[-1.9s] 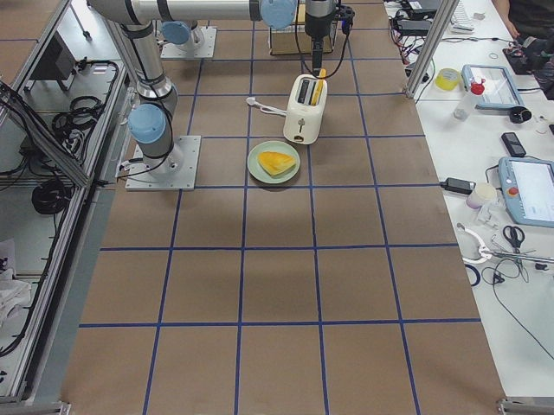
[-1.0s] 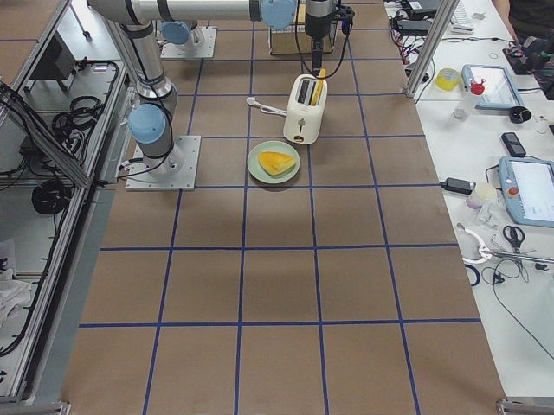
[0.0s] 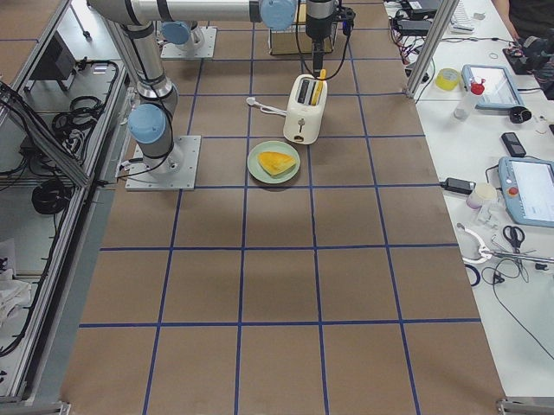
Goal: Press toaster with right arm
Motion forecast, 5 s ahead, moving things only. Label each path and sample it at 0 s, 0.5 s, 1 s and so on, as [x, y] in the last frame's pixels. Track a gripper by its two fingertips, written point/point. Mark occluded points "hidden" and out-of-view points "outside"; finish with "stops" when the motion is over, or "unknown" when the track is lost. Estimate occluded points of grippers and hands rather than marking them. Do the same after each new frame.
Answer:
robot's right gripper: [317, 61]/[318, 78] [319, 74]/[320, 84] [318, 91]/[318, 91] [307, 101]/[307, 101] [303, 113]/[303, 113] [304, 116]/[304, 116] [305, 116]/[305, 116] [306, 117]/[306, 117] [304, 118]/[304, 118] [299, 120]/[299, 120] [300, 121]/[300, 121]

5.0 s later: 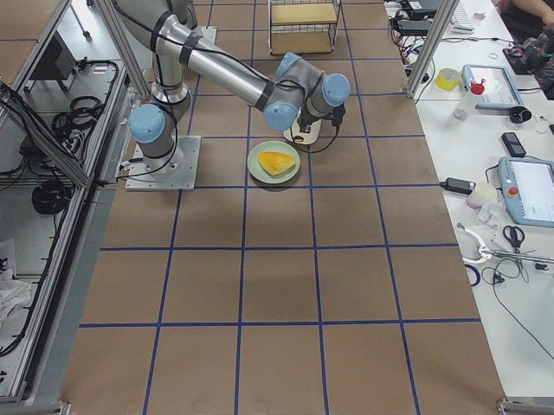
robot's right gripper: [300, 121]/[300, 121] [301, 121]/[301, 122] [301, 124]/[301, 124] [301, 127]/[301, 127] [300, 129]/[300, 129] [300, 131]/[300, 131] [307, 121]/[307, 121] [315, 105]/[315, 106] [327, 84]/[322, 102] [327, 63]/[322, 81] [324, 52]/[321, 71]

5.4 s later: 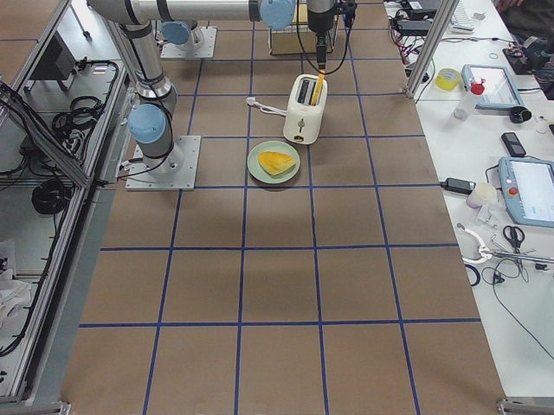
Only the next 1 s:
robot's right gripper: [323, 50]/[323, 68] [316, 54]/[317, 72] [306, 58]/[306, 76]

